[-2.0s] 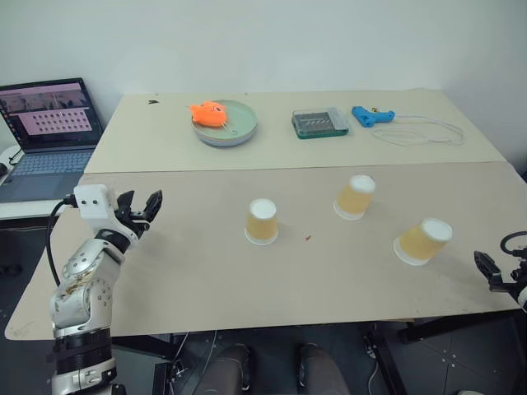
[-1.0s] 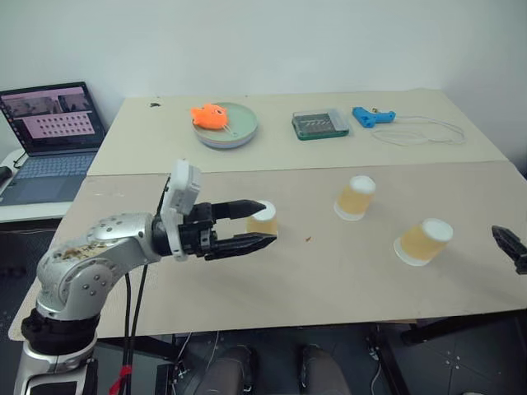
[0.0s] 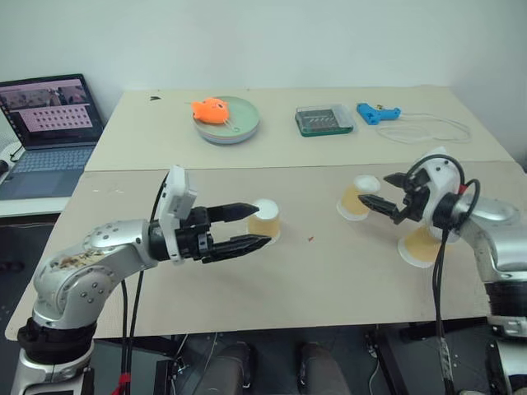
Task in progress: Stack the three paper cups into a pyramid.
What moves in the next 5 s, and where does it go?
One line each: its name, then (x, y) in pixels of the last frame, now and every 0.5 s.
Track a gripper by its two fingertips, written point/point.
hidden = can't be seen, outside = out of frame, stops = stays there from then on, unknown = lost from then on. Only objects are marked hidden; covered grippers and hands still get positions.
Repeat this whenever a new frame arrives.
yellow paper cup: (262, 222) (262, 222) (262, 222) (262, 222) (262, 222) (262, 222) (262, 222) (259, 222) (255, 222) (226, 226) (226, 226)
yellow paper cup: (423, 242) (423, 242) (423, 242) (423, 242) (421, 238) (421, 238) (418, 237) (371, 229) (304, 220) (266, 225) (284, 221)
left gripper: (259, 209)/(272, 239) (260, 207)/(273, 237) (262, 207)/(274, 237) (264, 206)/(276, 236) (265, 202)/(277, 232) (262, 202)/(275, 231) (261, 204)/(274, 232) (260, 201)/(273, 230) (257, 197)/(272, 225) stops
right gripper: (358, 196)/(383, 178) (381, 209)/(410, 194) (410, 229)/(444, 216) (434, 251)/(472, 244) (411, 242)/(447, 236) (410, 226)/(446, 221) (408, 222)/(438, 217) (361, 216)/(387, 206) (294, 213)/(314, 194) (258, 221)/(270, 198) (273, 216)/(289, 195)

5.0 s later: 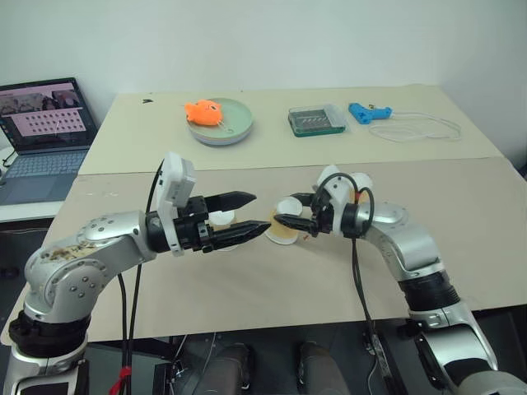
yellow paper cup: (284, 221) (282, 223) (286, 221) (286, 221) (286, 221) (286, 221) (286, 221) (286, 221) (286, 221) (279, 223) (267, 225)
yellow paper cup: (355, 197) (355, 197) (355, 197) (355, 197) (355, 197) (352, 196) (350, 196) (355, 199) (337, 216) (318, 223) (303, 225)
left gripper: (256, 197)/(272, 224) (258, 194)/(273, 221) (257, 193)/(274, 221) (262, 189)/(280, 215) (265, 190)/(283, 215) (264, 187)/(283, 213) (262, 186)/(282, 212) stops
right gripper: (273, 216)/(289, 195) (268, 223)/(287, 197) (294, 221)/(315, 195) (351, 229)/(378, 218) (347, 200)/(373, 193) (341, 185)/(364, 180) (339, 180)/(360, 175) (344, 182)/(365, 177) (323, 205)/(346, 192) (304, 215)/(327, 199) (289, 218)/(310, 200)

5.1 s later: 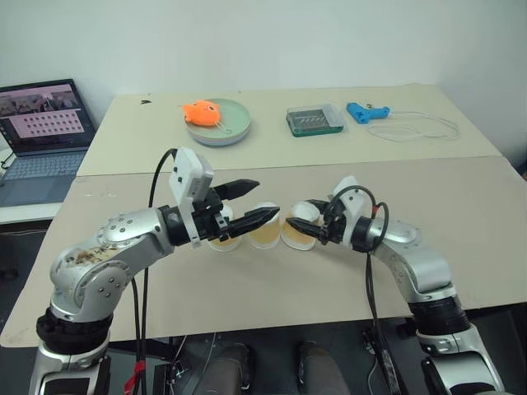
yellow paper cup: (226, 226) (226, 226) (226, 226) (228, 226) (231, 226) (231, 226) (231, 225) (233, 223) (233, 200) (260, 160) (296, 151)
left gripper: (259, 183)/(280, 208) (259, 183)/(280, 208) (259, 183)/(280, 208) (220, 195)/(245, 214) (186, 209)/(215, 221) (207, 211)/(233, 223) (219, 204)/(243, 217) (222, 200)/(245, 212) (221, 176)/(245, 188) (247, 132)/(270, 144) (287, 119)/(305, 134)
right gripper: (286, 219)/(306, 201) (285, 219)/(306, 200) (284, 220)/(305, 197) (303, 209)/(324, 183) (323, 203)/(344, 175) (327, 213)/(346, 184) (334, 224)/(352, 194) (334, 225)/(353, 195) (334, 225)/(353, 195) (332, 223)/(352, 194) (330, 222)/(351, 195)

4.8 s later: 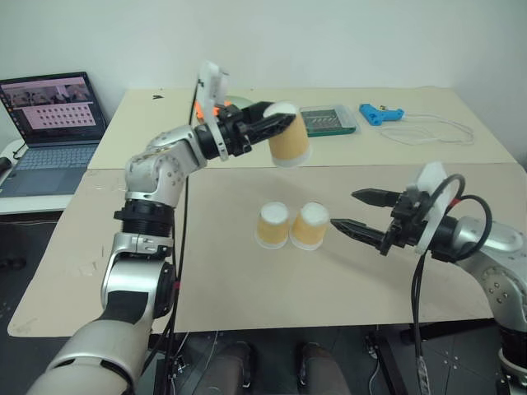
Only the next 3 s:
yellow paper cup: (287, 135) (308, 176) (298, 183) (298, 192) stops
left gripper: (274, 103)/(296, 115) (307, 142)/(319, 163) (303, 150)/(313, 174) (304, 160)/(312, 184) (304, 163)/(311, 191) (303, 158)/(310, 187) (301, 144)/(308, 173)

